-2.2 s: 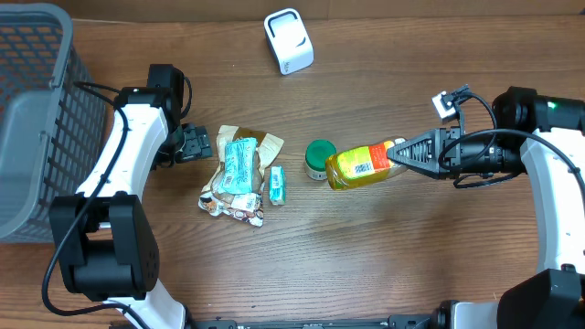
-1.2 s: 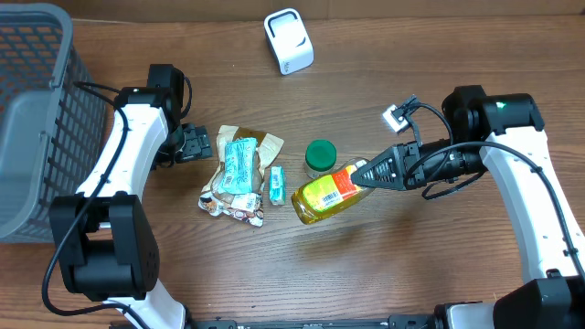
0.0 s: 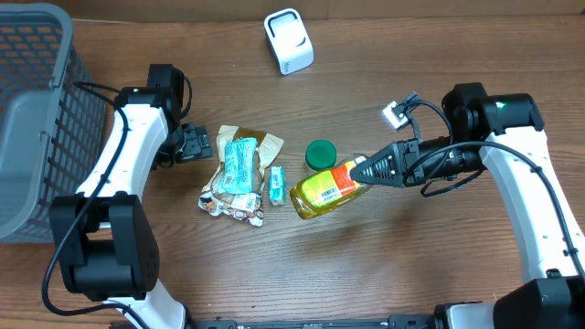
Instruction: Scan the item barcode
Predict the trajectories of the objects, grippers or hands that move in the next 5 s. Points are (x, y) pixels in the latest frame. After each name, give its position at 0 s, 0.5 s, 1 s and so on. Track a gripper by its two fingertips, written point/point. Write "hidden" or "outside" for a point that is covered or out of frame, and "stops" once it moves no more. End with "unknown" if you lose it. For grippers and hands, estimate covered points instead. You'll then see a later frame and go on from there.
yellow liquid bottle: (330, 187) (338, 148) (362, 72) (371, 9) hidden (295, 5) (289, 8) (283, 12) (279, 16) (331, 47) (383, 78)
robot's right gripper: (354, 173)/(355, 172) (352, 143)/(355, 140) (381, 74)/(391, 74) outside (312, 23)/(320, 14) (301, 24)/(309, 14) (292, 32)/(298, 21) (290, 39)/(294, 29) (289, 39)/(293, 29) (291, 17)/(299, 8) (369, 48)/(381, 43)

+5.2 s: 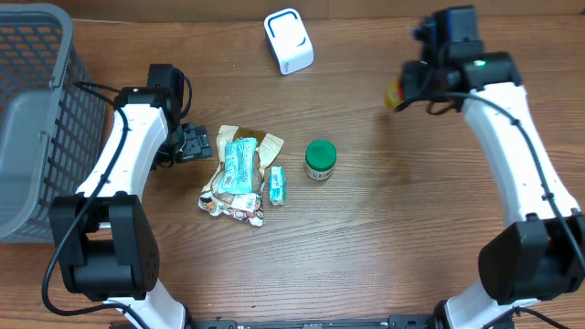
yellow liquid bottle: (404, 90) (432, 114) (460, 138) stops
robot's right gripper: (410, 88)/(423, 87) (462, 120)/(473, 125) (466, 125)/(478, 129) (461, 123)/(483, 132) (456, 100)/(496, 115) (430, 64)/(470, 70) (338, 103)/(373, 100) (303, 130)/(345, 129) (304, 132)/(346, 136) (297, 152)/(338, 153) (307, 153)/(342, 154)

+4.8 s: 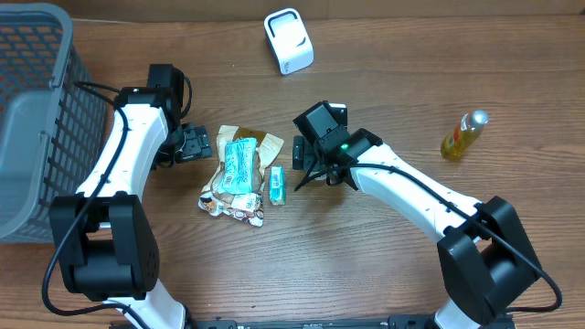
white jar with green lid: (320, 160) (325, 161) (348, 162) (356, 163) (356, 163) (356, 163) (358, 169) (359, 179) (359, 187) (359, 190) (362, 190)
robot's right gripper: (304, 153)/(341, 154) (315, 156)/(348, 156) (339, 160)/(375, 163) (343, 148)/(385, 153) (343, 144)/(379, 149) (349, 149)/(376, 153) (351, 154)/(375, 157) (349, 178)/(377, 182) (341, 187)/(384, 192) (340, 183)/(378, 188) (347, 190)/(379, 194)

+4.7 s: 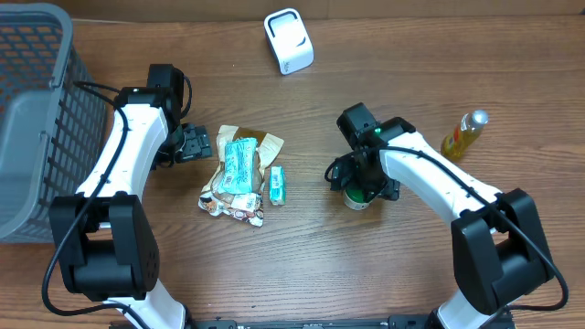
white jar with green lid: (359, 190) (364, 191) (368, 190) (368, 190) (368, 191) (371, 194) (351, 188) (325, 190) (314, 195) (309, 195) (306, 188)
robot's right gripper: (341, 188)/(378, 193) (352, 190)/(383, 194) (358, 187)/(390, 194) (357, 188)/(387, 196) (356, 188)/(386, 196) (359, 190)/(383, 197) (340, 171)/(365, 181) (309, 187)/(331, 202) (296, 185)/(314, 205) (293, 185)/(311, 207) (293, 178)/(310, 198)

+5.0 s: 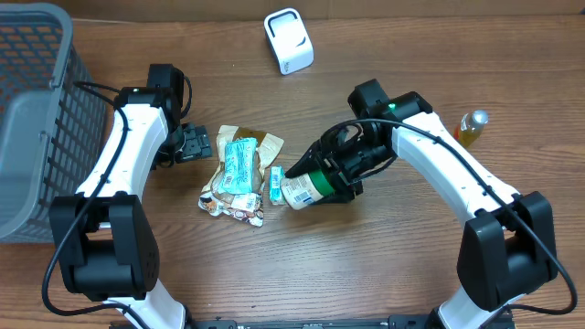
white jar with green lid: (306, 188) (319, 135) (299, 49) (293, 30) (287, 11) (285, 4) (285, 6) (285, 8) (311, 23) (373, 112) (401, 156)
robot's right gripper: (293, 178)/(310, 198) (310, 127)/(331, 136) (290, 54)/(310, 56) (294, 6)/(319, 2) (289, 32)/(313, 25) outside (281, 25)/(303, 17) (281, 24)/(303, 16) (319, 32)/(347, 24) (384, 131)/(410, 132) (390, 161)/(416, 163)

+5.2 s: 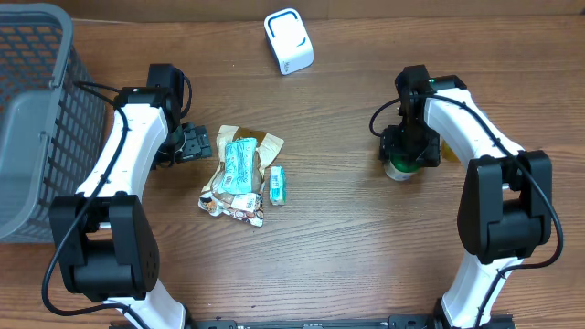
robot's right gripper: (387, 162)/(419, 165) (383, 137)/(423, 140) (349, 116)/(384, 122) (335, 111)/(367, 118) (335, 111)/(367, 119) (335, 111)/(367, 119) (335, 111)/(367, 119) (334, 109)/(366, 116) (330, 114)/(360, 127) (311, 138)/(336, 146) (265, 157)/(300, 155)

